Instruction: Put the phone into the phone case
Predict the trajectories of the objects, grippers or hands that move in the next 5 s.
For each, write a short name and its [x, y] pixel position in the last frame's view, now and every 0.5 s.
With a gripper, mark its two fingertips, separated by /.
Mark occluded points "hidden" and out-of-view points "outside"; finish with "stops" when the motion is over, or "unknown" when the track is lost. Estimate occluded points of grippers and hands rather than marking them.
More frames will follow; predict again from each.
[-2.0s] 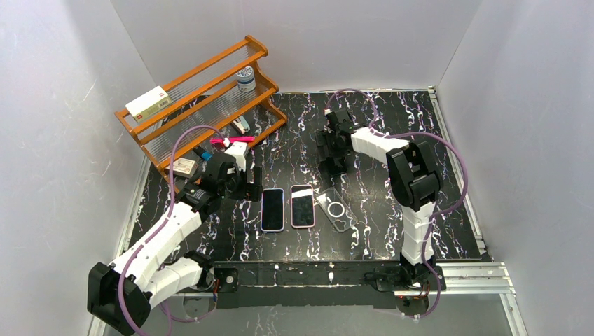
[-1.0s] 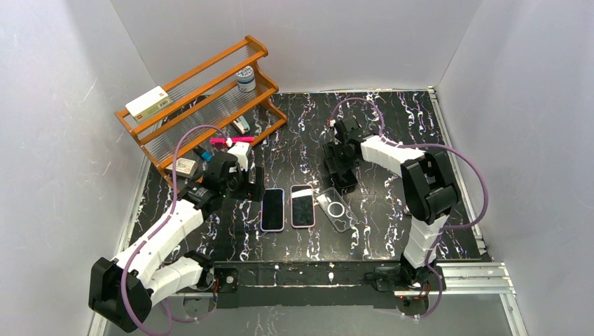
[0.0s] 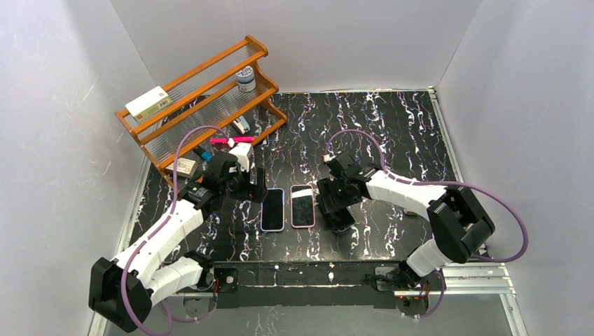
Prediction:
robot's left gripper: [241, 186]/[267, 192] [241, 186]/[267, 191] [242, 186]/[267, 191] [260, 194]/[282, 197] [276, 199]/[297, 202] [279, 199]/[299, 201] [281, 199]/[301, 201] [280, 201]/[300, 203] [288, 209]/[306, 213] [303, 208]/[317, 209] [317, 209]/[329, 209]
robot's right gripper: [325, 211]/[343, 205] [326, 210]/[344, 204] [325, 209]/[346, 203] [328, 210]/[351, 204] [329, 210]/[351, 204] [330, 209]/[349, 206] [328, 213]/[350, 208] [327, 213]/[348, 210] [328, 219]/[347, 223] [339, 200]/[351, 204] [344, 200]/[353, 204]

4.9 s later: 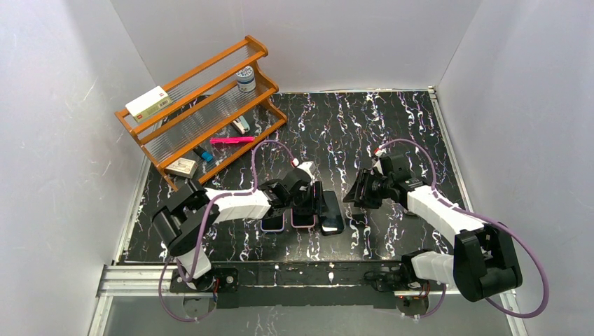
black phone: [330, 213] [337, 212] [342, 213] [341, 213] [343, 213] [343, 213] [342, 212] [341, 212] [335, 209] stops
clear phone case: [330, 213] [337, 212] [342, 213] [341, 213] [343, 213] [343, 213] [342, 212] [341, 212] [335, 209] stops
robot's left gripper: [316, 209]/[328, 210] [326, 209]/[332, 209] [330, 209]/[335, 208] [324, 217]/[331, 216] [332, 221]/[335, 221] [330, 218]/[335, 218] [330, 207]/[336, 206] [332, 207]/[335, 206] [327, 203]/[330, 202] [329, 200]/[332, 198] [336, 206]/[340, 204]
robot's right gripper: [344, 200]/[353, 204] [342, 202]/[351, 206] [346, 209]/[355, 215] [349, 215]/[356, 221] [347, 221]/[352, 226] [348, 214]/[356, 222] [347, 208]/[358, 217] [343, 204]/[352, 213] [341, 202]/[346, 210] [338, 195]/[341, 202] [340, 202]/[345, 209]

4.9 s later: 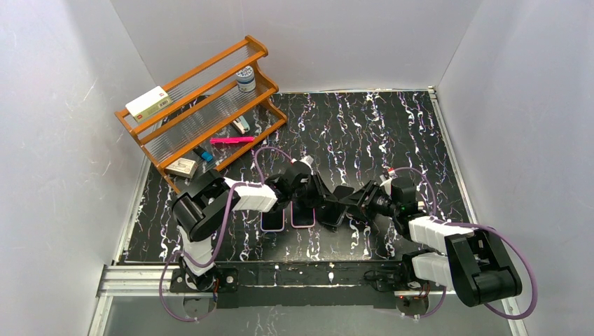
black phone: [335, 207] [336, 208] [331, 193] [328, 186] [326, 188] [326, 184] [328, 177] [337, 165] [344, 160] [346, 164] [341, 171]
clear phone case: [335, 208] [336, 208] [331, 193] [328, 186] [326, 188] [326, 184] [328, 177] [337, 165] [344, 160] [346, 164] [341, 171]
robot's left gripper: [334, 202]/[337, 201] [338, 210]/[342, 208] [307, 185]/[326, 180] [307, 177]/[318, 170] [319, 177]/[324, 172] [328, 181]/[328, 180] [323, 186]/[329, 178] [322, 183]/[328, 176] [334, 178]/[339, 172] [339, 176]/[340, 174] [333, 183]/[334, 181]
robot's right gripper: [339, 200]/[343, 207] [343, 208]/[344, 209] [339, 196]/[339, 196] [336, 186]/[336, 186] [334, 189]/[334, 189] [332, 189]/[330, 193] [330, 179]/[330, 180] [342, 164]/[342, 165] [349, 159]/[348, 161] [349, 167]/[348, 169] [346, 171]/[343, 178]

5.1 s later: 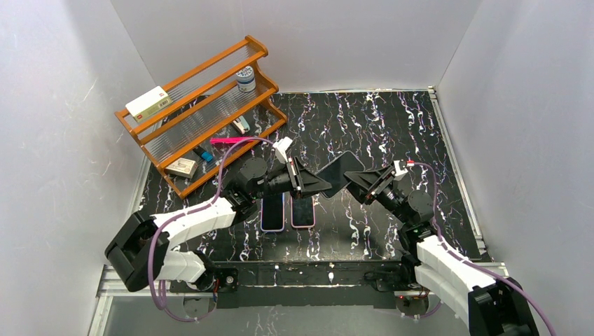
black phone: [339, 174] [333, 179] [326, 186] [325, 186] [323, 185] [318, 181] [314, 176] [310, 174] [308, 182] [313, 187] [325, 196]
clear phone case: [339, 174] [333, 179] [326, 186] [325, 186] [323, 185] [318, 181] [314, 176] [310, 174] [308, 182] [313, 187] [325, 196]
robot's left gripper: [330, 187]/[331, 185] [319, 191]/[327, 186] [306, 184]/[315, 179] [311, 188]/[316, 186] [313, 187]/[314, 186] [309, 183]/[310, 182] [302, 177]/[303, 176] [296, 178]/[302, 175] [297, 173]/[301, 171] [279, 177]/[301, 174] [263, 179]/[289, 182]
robot's right gripper: [346, 172]/[343, 179] [339, 177]/[339, 177] [332, 181]/[332, 182] [331, 179]/[331, 179] [328, 178]/[327, 181] [314, 187]/[313, 193] [312, 190]/[312, 190] [311, 189]/[311, 189] [310, 196]/[310, 196] [313, 200]/[313, 200] [331, 214]/[331, 214]

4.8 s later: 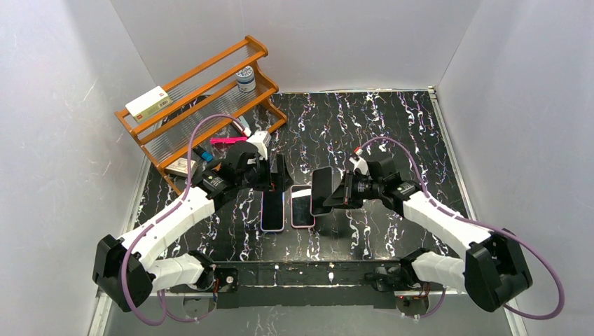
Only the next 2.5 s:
black phone: [321, 191] [332, 203] [337, 210] stops
clear phone case: [321, 191] [332, 203] [337, 210] stops
robot's left gripper: [267, 179]/[292, 181] [261, 181]/[287, 185] [261, 182]/[287, 186] [262, 179]/[288, 181] [263, 161]/[289, 162] [255, 155]/[282, 155]
robot's right gripper: [324, 205]/[325, 205] [336, 218]/[337, 218] [340, 214]/[349, 218] [338, 189]/[357, 195] [348, 156]/[368, 161] [359, 152]/[378, 156]

